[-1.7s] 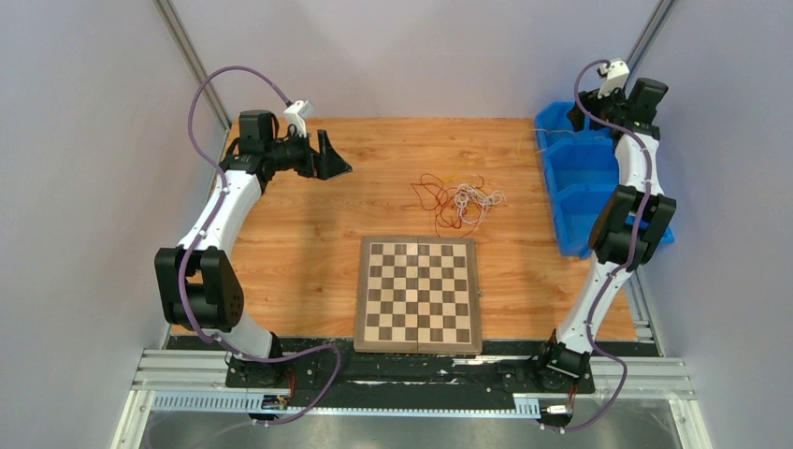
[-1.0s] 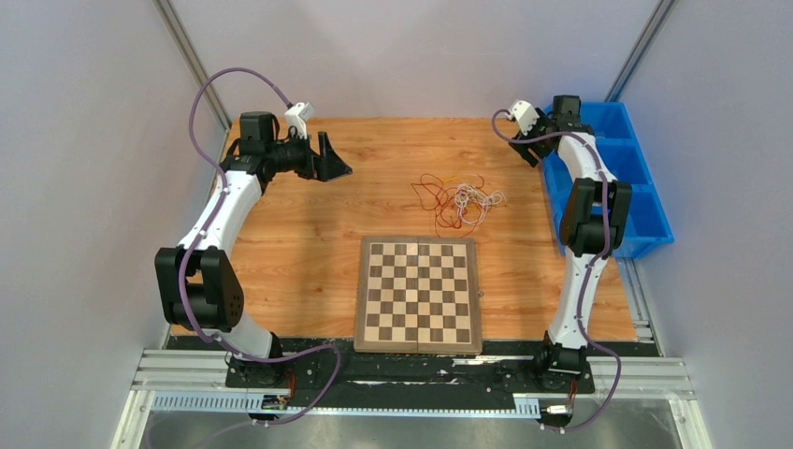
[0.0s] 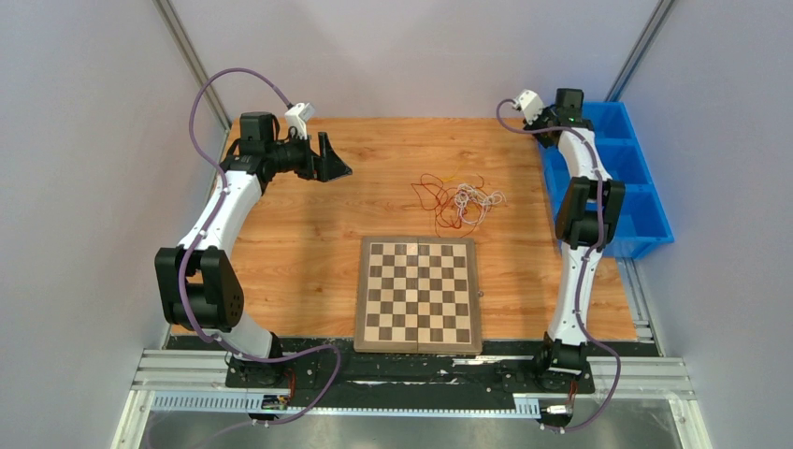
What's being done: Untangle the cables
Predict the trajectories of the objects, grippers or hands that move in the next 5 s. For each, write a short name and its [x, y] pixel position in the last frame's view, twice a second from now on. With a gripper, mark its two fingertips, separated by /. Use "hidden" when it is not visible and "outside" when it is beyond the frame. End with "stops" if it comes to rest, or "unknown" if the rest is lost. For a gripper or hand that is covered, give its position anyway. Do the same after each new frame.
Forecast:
white cable: hidden [598, 124] [583, 120] [579, 125] [575, 130] [574, 128] [575, 128] [572, 131] [575, 131] [589, 120] [586, 119]
robot's right gripper: [540, 137]/[541, 136] [610, 124]/[611, 124] [602, 74]/[603, 75] [601, 78]/[602, 78] [599, 111]/[624, 117] [605, 116]/[642, 121] [607, 94]/[639, 94] [584, 89]/[615, 90] [602, 96]/[606, 97] [606, 95]/[607, 94] [595, 114]/[596, 113]

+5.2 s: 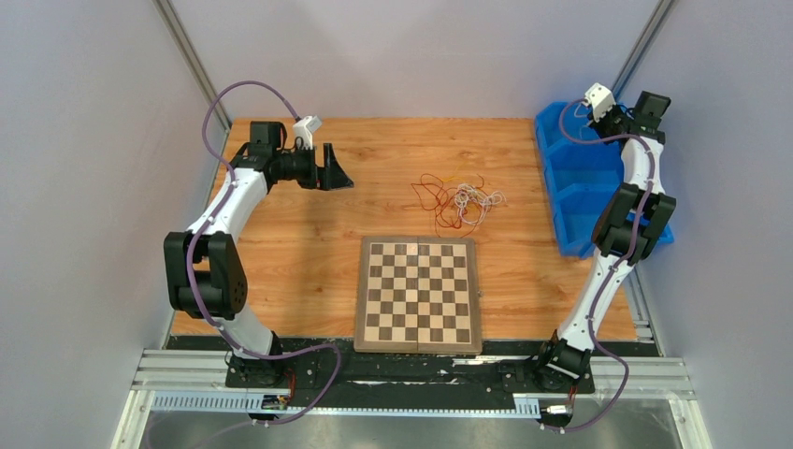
robot's right gripper: [594, 125]/[595, 124] [594, 128]/[594, 128] [604, 128]/[605, 127] [602, 130]/[614, 108] [578, 140]/[600, 111] [565, 113]/[595, 98] [562, 124]/[584, 112] [573, 112]/[585, 104] [576, 117]/[577, 116] [600, 118]/[601, 117] [593, 114]/[602, 108]

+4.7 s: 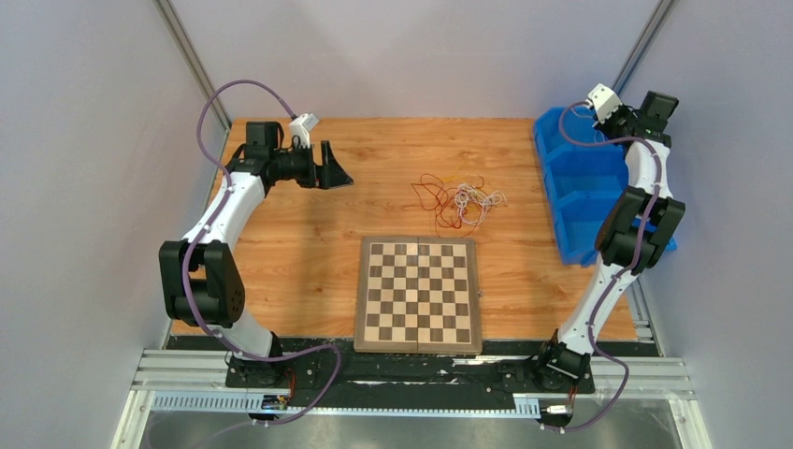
blue three-compartment bin: [602, 185] [602, 186] [605, 194] [609, 205] [610, 206] [607, 202] stops
white cable: [587, 119] hidden hidden [606, 151] hidden hidden [590, 119] [579, 129] [572, 139] [573, 147] [574, 149]
robot's right gripper: [604, 124]/[605, 123] [579, 118]/[591, 111] [568, 141]/[581, 133] [574, 147]/[599, 131] [574, 132]/[598, 110] [584, 126]/[587, 122] [592, 133]/[593, 132] [590, 145]/[590, 144] [578, 151]/[584, 142] [566, 147]/[586, 122] [483, 162]/[499, 139]

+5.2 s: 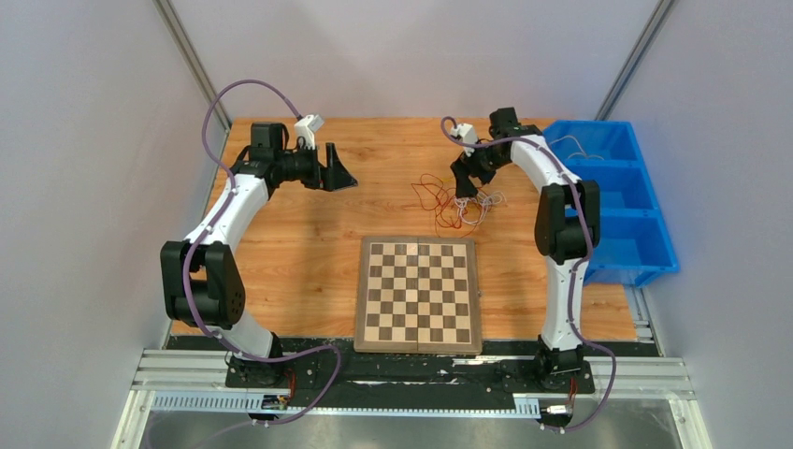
red cable: [440, 200] [432, 194] [382, 197] [382, 178] [328, 101] [270, 78] [350, 98] [356, 122] [364, 110] [441, 117] [543, 97]
red cable: [452, 206] [445, 202] [411, 197] [415, 198] [423, 194] stops
white cable: [472, 202] [457, 193] [412, 184] [419, 181] [429, 186] stops
white cable: [477, 202] [461, 193] [414, 184] [423, 181] [436, 187] stops
robot's left gripper: [338, 179]/[357, 182] [346, 182]/[360, 186] [377, 173]/[385, 180] [370, 160]/[370, 160] [298, 35]/[298, 35] outside [339, 48]/[339, 48] [347, 51]/[347, 51] [318, 88]/[318, 88] [387, 138]/[398, 140] [364, 134]/[379, 142]
robot's right gripper: [458, 194]/[473, 175] [445, 181]/[446, 181] [401, 173]/[402, 171] [410, 172]/[411, 168] [435, 183]/[437, 180] [434, 190]/[443, 170] [391, 126]/[400, 91] [338, 131]/[338, 126] [383, 100]/[383, 99] [453, 59]/[453, 58] [629, 59]/[630, 58]

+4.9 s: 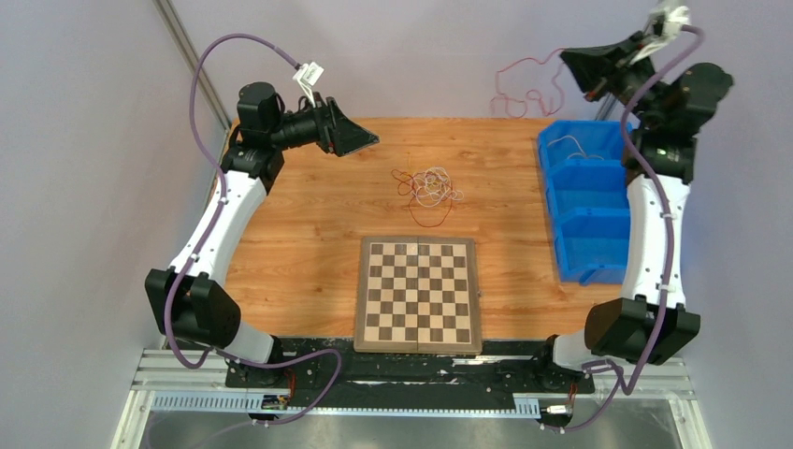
red cable: [528, 89] [603, 126] [619, 154] [616, 163] [597, 187] [587, 195] stops
red cable: [424, 198] [424, 198] [424, 198] [424, 198] [424, 198] [424, 198] [424, 198] [425, 199] [425, 200] [424, 198] [401, 150]
robot's left gripper: [366, 131]/[379, 137] [365, 140]/[379, 147] [365, 148]/[379, 154] [364, 151]/[379, 156] [363, 157]/[378, 163] [360, 162]/[377, 168] [375, 181]/[388, 182] [403, 187]/[413, 188] [404, 190]/[418, 192] [412, 189]/[412, 189] [364, 96]/[364, 96]
robot's right gripper: [560, 52]/[561, 51] [666, 80]/[667, 80] [656, 104]/[657, 104] [654, 123]/[655, 123] [641, 151]/[643, 150] [592, 165]/[613, 155] [452, 178]/[464, 165] [428, 190]/[441, 178] [431, 191]/[444, 180] [433, 190]/[444, 180] [437, 187]/[447, 179]

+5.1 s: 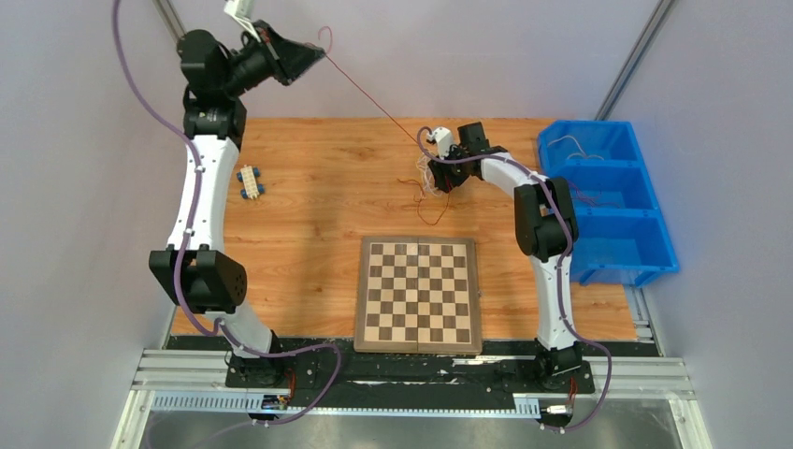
red cable: [393, 134] [361, 111] [369, 160] [384, 210] [388, 212] [388, 212] [388, 212] [388, 212] [390, 210] [401, 210] [408, 208]
white cable: [429, 175] [402, 155] [427, 189] [425, 201] [422, 199] [415, 206] [417, 207] [416, 207] [406, 190] [361, 136] [280, 74]
white cable: [434, 179] [410, 168] [440, 195] [433, 207] [431, 206] [423, 211] [425, 212] [424, 211] [428, 209] [444, 205] [449, 205]
robot's left gripper: [322, 49]/[322, 49] outside [273, 108]/[273, 108] [295, 194]/[314, 197] [381, 176]/[397, 172] [396, 178]/[407, 172] [390, 191]/[403, 184] [402, 186]/[402, 186] [383, 149]/[383, 149] [308, 68]/[308, 68] outside
robot's right gripper: [438, 188]/[448, 178] [440, 186]/[444, 180] [468, 198]/[468, 196] [453, 206]/[458, 189] [421, 200]/[431, 191] [415, 207]/[416, 206] [414, 202]/[415, 202] [415, 203]/[415, 203] [423, 201]/[423, 200] [451, 203]/[451, 203] [453, 203]/[453, 202]

